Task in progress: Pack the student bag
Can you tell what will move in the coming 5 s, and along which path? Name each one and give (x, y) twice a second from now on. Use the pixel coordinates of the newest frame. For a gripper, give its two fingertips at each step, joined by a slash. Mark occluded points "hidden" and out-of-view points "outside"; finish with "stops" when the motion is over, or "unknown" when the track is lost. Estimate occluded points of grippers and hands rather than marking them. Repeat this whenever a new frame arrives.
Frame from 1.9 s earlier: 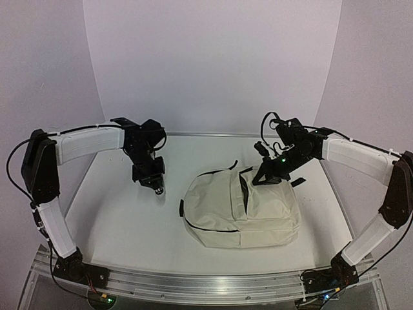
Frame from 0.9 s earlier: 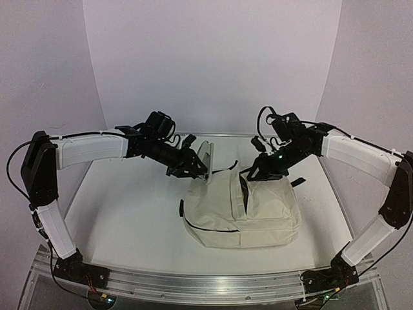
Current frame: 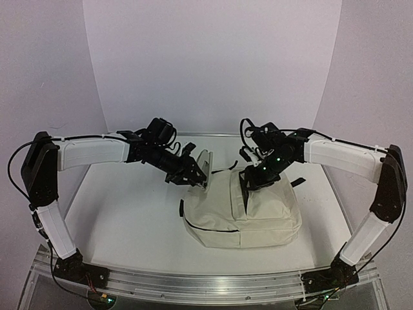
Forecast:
white stapler: (205, 170) (206, 172) (216, 183) (227, 195) (235, 200) (240, 192) (244, 187) (244, 188) hidden hidden hidden
robot's left gripper: (201, 183)/(206, 179) (202, 185)/(207, 182) (205, 192)/(210, 189) (220, 204)/(225, 201) (231, 207)/(235, 203) (243, 195)/(247, 191) (235, 194)/(245, 188) (231, 188)/(239, 185) (246, 195)/(248, 194) (237, 198)/(245, 196) (216, 154)/(228, 150)
robot's right gripper: (245, 188)/(251, 186) (242, 187)/(247, 185) (246, 188)/(247, 188) (249, 183)/(249, 183) (249, 179)/(250, 179) (248, 180)/(249, 180) (249, 178)/(249, 178) (249, 179)/(249, 179) (248, 179)/(249, 179) (249, 186)/(249, 186) (240, 176)/(250, 179)

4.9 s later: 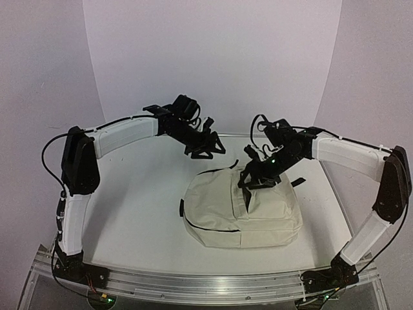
robot's left gripper: (213, 158)/(225, 153) (221, 164)/(233, 160) (216, 176)/(229, 172) (215, 174)/(228, 170) (212, 175)/(225, 171) (211, 176)/(223, 172) (211, 173)/(224, 168) (219, 167)/(231, 160) (219, 169)/(230, 163) (218, 173)/(229, 166) (218, 173)/(229, 166)
robot's right gripper: (240, 185)/(250, 187) (250, 163)/(260, 167) (245, 165)/(255, 168) (242, 166)/(251, 170) (241, 168)/(250, 173) (237, 171)/(244, 174) (239, 171)/(239, 171) (240, 166)/(242, 168) (241, 171)/(246, 173) (241, 165)/(247, 167) (244, 176)/(250, 177)

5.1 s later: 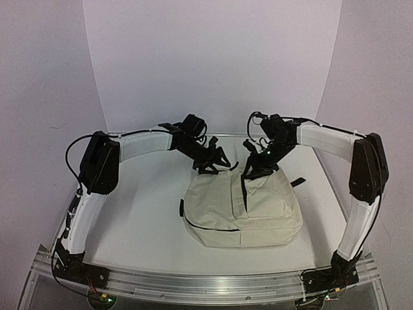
cream backpack: (242, 208) (242, 208) (242, 208) (242, 208) (241, 210) (240, 211) (240, 212) (242, 214) (243, 217) (237, 212) (229, 205)
robot's left gripper: (218, 173)/(229, 166) (217, 173)/(229, 166) (221, 165)/(232, 158) (223, 177)/(236, 170) (215, 176)/(228, 170) (231, 170)/(242, 164) (226, 178)/(238, 174) (231, 179)/(238, 176) (233, 183)/(234, 183) (218, 176)/(219, 175) (207, 173)/(208, 172)
robot's right gripper: (244, 177)/(250, 177) (248, 179)/(249, 179) (244, 172)/(245, 171) (242, 178)/(243, 178) (237, 183)/(237, 183) (246, 192)/(246, 192) (247, 194)/(247, 194) (248, 195)/(248, 195) (248, 196)/(248, 196) (247, 195)/(247, 195) (252, 203)/(252, 203)

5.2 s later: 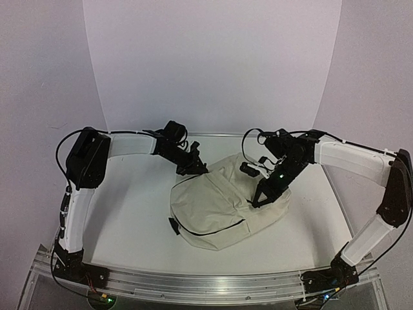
robot's left gripper: (205, 172)/(206, 172) (203, 172)/(203, 172) (186, 150)/(196, 143) (215, 185)/(229, 178) (222, 181)/(223, 181) (202, 168)/(202, 167) (186, 163)/(201, 164) (212, 168)/(218, 187) (232, 184)/(231, 203) (232, 195)/(232, 197) (230, 194)/(230, 194)
robot's right gripper: (255, 206)/(255, 205) (257, 209)/(257, 208) (248, 202)/(248, 202) (243, 203)/(243, 203) (243, 203)/(243, 203) (252, 210)/(252, 210) (251, 204)/(251, 204) (252, 202)/(252, 202) (251, 203)/(251, 203) (251, 203)/(251, 203) (255, 207)/(255, 207)

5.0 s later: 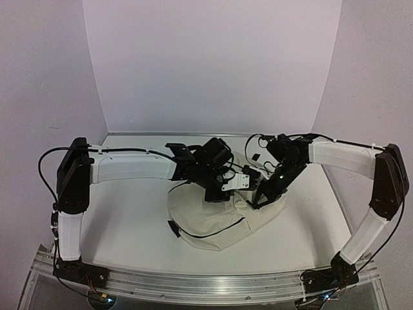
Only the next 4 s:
cream backpack: (225, 201) (225, 201) (225, 201) (220, 200) (212, 201) (210, 202) (210, 201) (210, 197) (209, 194)
robot's left gripper: (231, 194)/(230, 194) (228, 188)/(230, 200) (183, 147)/(202, 153) (176, 183)/(189, 182) (175, 205)/(186, 204) (163, 184)/(179, 176) (160, 206)/(176, 198) (166, 195)/(180, 188) (152, 166)/(172, 153)
robot's right gripper: (255, 207)/(255, 207) (257, 201)/(264, 199) (273, 200)/(286, 202) (268, 206)/(280, 209) (247, 178)/(258, 181) (256, 173)/(269, 176) (251, 198)/(262, 200) (245, 200)/(256, 205) (259, 171)/(275, 173)

